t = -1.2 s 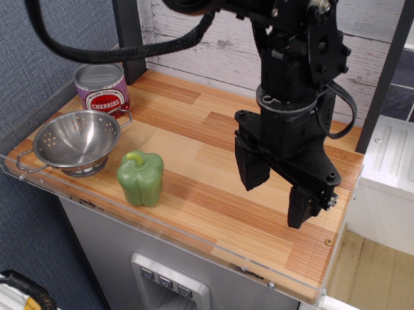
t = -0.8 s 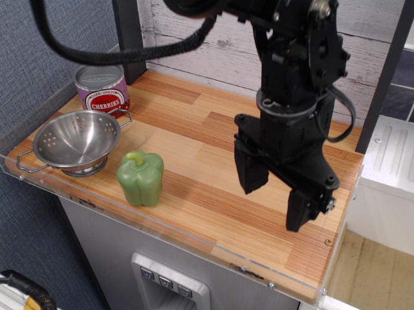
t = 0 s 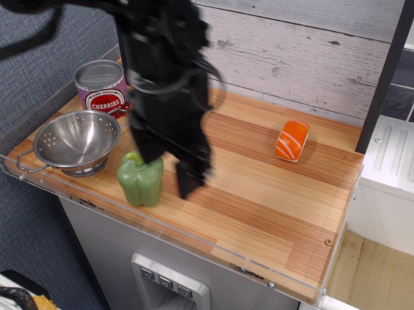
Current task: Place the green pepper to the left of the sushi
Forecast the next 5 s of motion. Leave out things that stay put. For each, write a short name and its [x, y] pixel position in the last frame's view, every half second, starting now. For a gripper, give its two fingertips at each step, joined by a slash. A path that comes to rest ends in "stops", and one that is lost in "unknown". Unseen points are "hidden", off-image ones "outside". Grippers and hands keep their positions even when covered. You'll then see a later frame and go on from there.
green bell pepper: [141, 179] [141, 179] [141, 179] [142, 180] [144, 181] [153, 173] [168, 157] [207, 114] [215, 96] stops
black robot gripper: [150, 161]/[183, 197] [108, 147]/[143, 175] [103, 149]/[137, 175] [118, 156]/[144, 176] [131, 163]/[145, 172] [145, 155]/[153, 160] [160, 139]/[168, 143] [198, 97]/[207, 101] [206, 79]/[215, 82] [204, 78]/[213, 81] [202, 80]/[215, 84]

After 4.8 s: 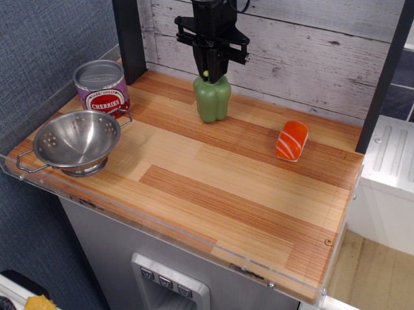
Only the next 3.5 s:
black robot gripper: [204, 79]/[213, 83] [198, 79]/[219, 86] [190, 73]/[224, 83] [189, 64]/[224, 74] [192, 52]/[230, 65] [215, 89]/[255, 108] [266, 172]/[318, 212] [239, 205]/[295, 249]

